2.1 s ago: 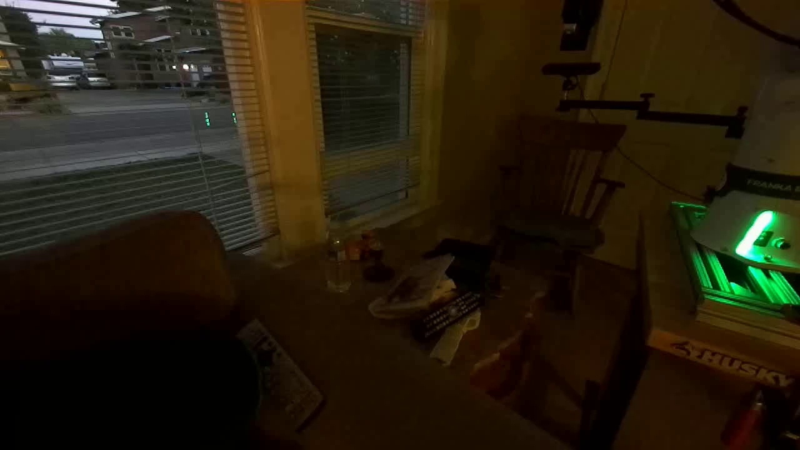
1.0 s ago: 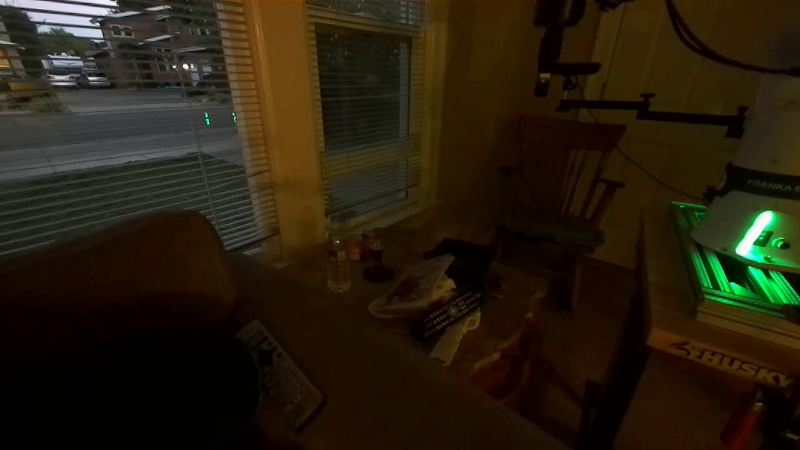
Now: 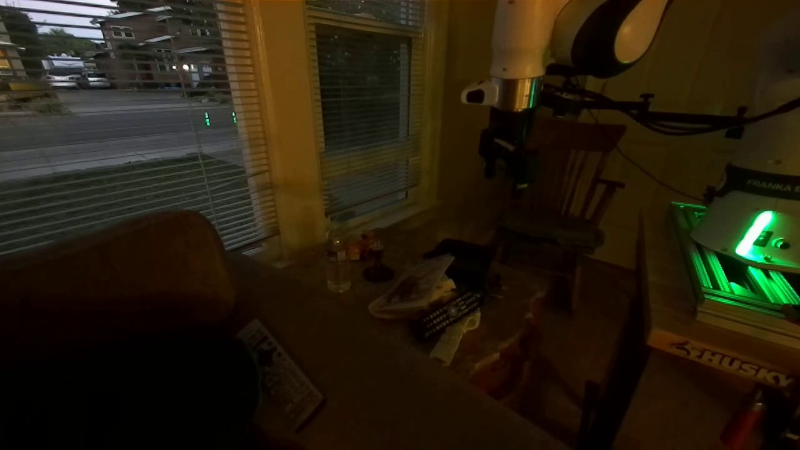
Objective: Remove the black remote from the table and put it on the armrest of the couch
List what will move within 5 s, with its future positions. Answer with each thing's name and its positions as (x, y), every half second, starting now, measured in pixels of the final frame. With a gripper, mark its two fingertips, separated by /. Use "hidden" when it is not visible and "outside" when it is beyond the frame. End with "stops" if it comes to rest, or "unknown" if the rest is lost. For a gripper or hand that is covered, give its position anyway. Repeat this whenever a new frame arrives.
gripper: (489, 177)/(513, 196) (487, 202)/(513, 221) (487, 203)/(513, 222) (481, 226)/(508, 247) (475, 246)/(499, 272) (474, 266)/(497, 294) (456, 272)/(479, 299) (452, 278)/(473, 306) (452, 277)/(474, 306) (451, 280)/(473, 309) (448, 286)/(467, 316)

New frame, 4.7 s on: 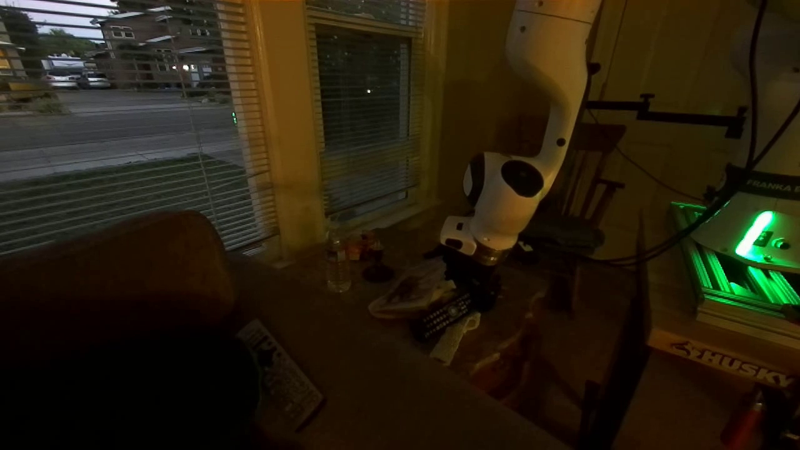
black remote: (448, 315) (448, 315) (448, 315) (442, 316) (441, 316) (440, 318) (438, 322) (437, 327) stops
gripper: (449, 281)/(469, 311) (450, 289)/(470, 320) (448, 294)/(468, 325) (447, 302)/(459, 323) (446, 304)/(458, 322) (449, 305)/(461, 324) (444, 309)/(456, 328) (446, 317)/(458, 335) (445, 320)/(460, 343) (454, 320)/(474, 350) (458, 309)/(477, 337)

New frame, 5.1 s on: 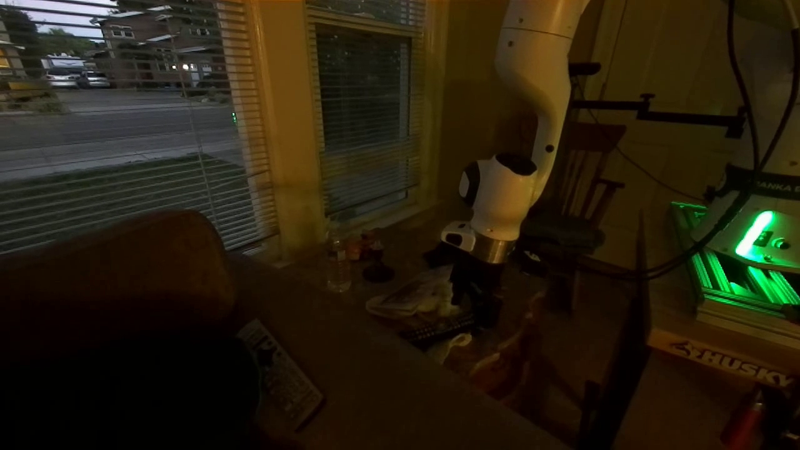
black remote: (440, 330) (440, 330) (440, 330) (440, 330) (440, 330) (440, 330) (440, 328) (439, 315) (439, 301) (437, 302) (438, 326)
gripper: (456, 306)/(475, 334) (453, 298)/(472, 326) (455, 298)/(473, 325) (460, 305)/(476, 327) (463, 309)/(479, 330) (465, 312)/(478, 331) (466, 314)/(477, 329) (460, 306)/(472, 321) (467, 287)/(482, 301) (462, 279)/(483, 293) (452, 290)/(480, 304)

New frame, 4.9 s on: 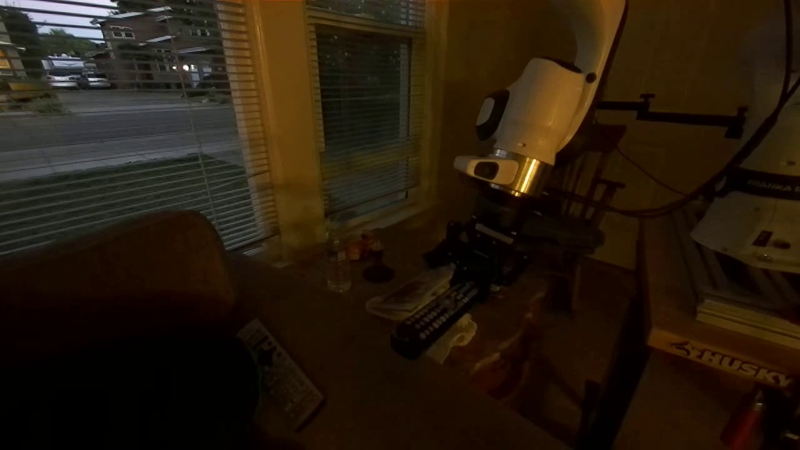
black remote: (439, 318) (435, 349) (428, 390) (410, 403) (396, 408) stops
gripper: (456, 286)/(482, 301) (443, 304)/(472, 318) (431, 338)/(462, 353) (409, 352)/(440, 367) (388, 358)/(421, 372) (388, 362)/(421, 374) (379, 354)/(437, 372) (385, 330)/(449, 348) (408, 272)/(466, 293) (438, 220)/(487, 244) (455, 196)/(494, 220)

